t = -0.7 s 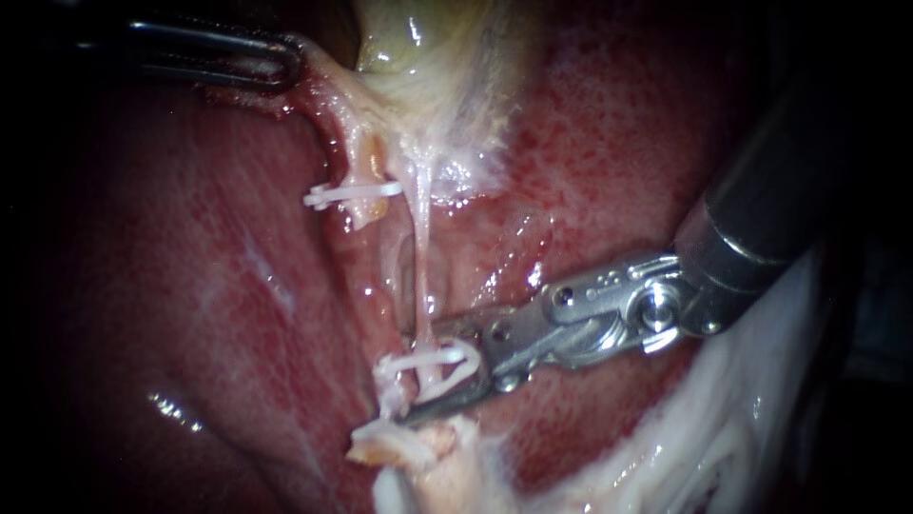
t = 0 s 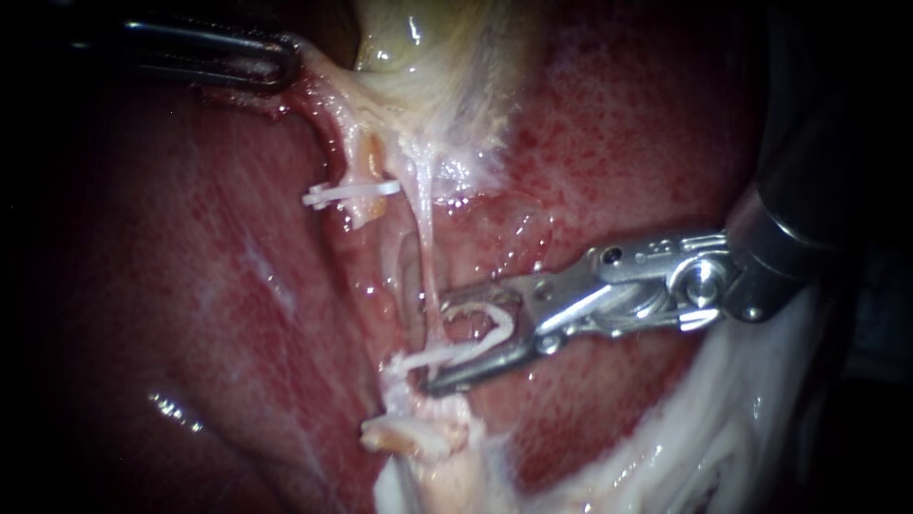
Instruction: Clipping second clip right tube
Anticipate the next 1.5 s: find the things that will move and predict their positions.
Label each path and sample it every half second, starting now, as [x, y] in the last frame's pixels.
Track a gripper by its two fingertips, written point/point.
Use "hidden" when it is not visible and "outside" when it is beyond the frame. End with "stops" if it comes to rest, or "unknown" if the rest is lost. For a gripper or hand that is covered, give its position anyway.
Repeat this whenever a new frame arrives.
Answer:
white surgical clip: [458, 337] [442, 345] [426, 352] [422, 360]
right gripper (silver clip applier): [427, 387]/[439, 304] [406, 392]/[408, 318] [386, 396]/[378, 333] [375, 392]/[367, 353]

